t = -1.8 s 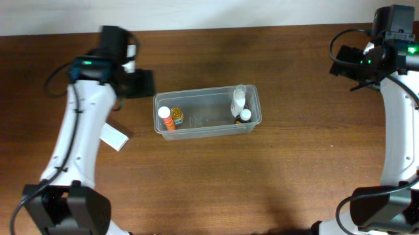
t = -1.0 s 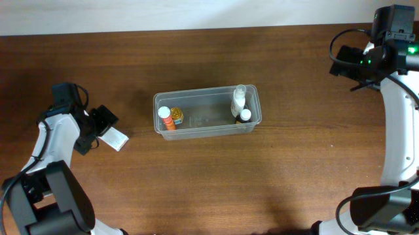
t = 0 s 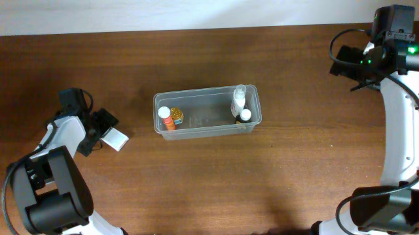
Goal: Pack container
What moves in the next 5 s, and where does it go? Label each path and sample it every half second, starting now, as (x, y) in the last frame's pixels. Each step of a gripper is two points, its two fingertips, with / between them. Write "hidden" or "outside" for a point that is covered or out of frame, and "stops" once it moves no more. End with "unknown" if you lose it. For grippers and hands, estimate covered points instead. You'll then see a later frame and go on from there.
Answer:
white Panadol box: (108, 134) (105, 142) (106, 136) (121, 87) (173, 80) (204, 100) (213, 120) (215, 124) stops
robot's left gripper: (92, 146)/(112, 124) (99, 151)/(112, 138) (104, 143)/(114, 134) (93, 93)/(105, 86) (178, 69)/(191, 75) (198, 75)/(211, 87) (200, 84)/(211, 98) (155, 66)/(186, 82) (88, 89)/(134, 90) (111, 128)/(148, 124) (101, 125)/(139, 118)

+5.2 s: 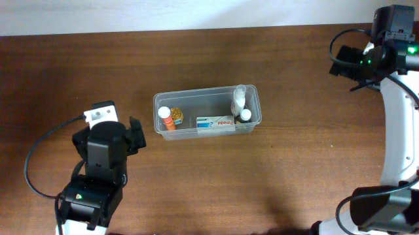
robot's left gripper: (91, 128)/(130, 119) (65, 141)/(105, 128) (85, 145)/(124, 138) (93, 149)/(130, 144) (98, 152)/(134, 148) stops
robot's right gripper: (338, 67)/(373, 81) (338, 67)/(373, 81) (338, 67)/(373, 81) (338, 67)/(373, 81) (338, 67)/(373, 81) (338, 67)/(373, 81) (338, 67)/(373, 81) (333, 65)/(368, 78) (357, 64)/(403, 80) outside outside

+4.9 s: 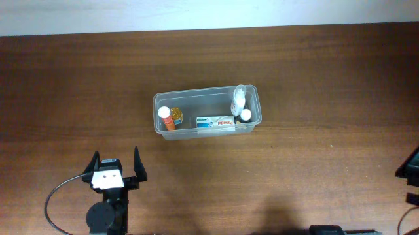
robot's right gripper: outside (361, 110)/(412, 111) (317, 128)/(358, 125) (301, 136)/(338, 131) (294, 139)/(328, 135) (291, 144)/(323, 141) stops

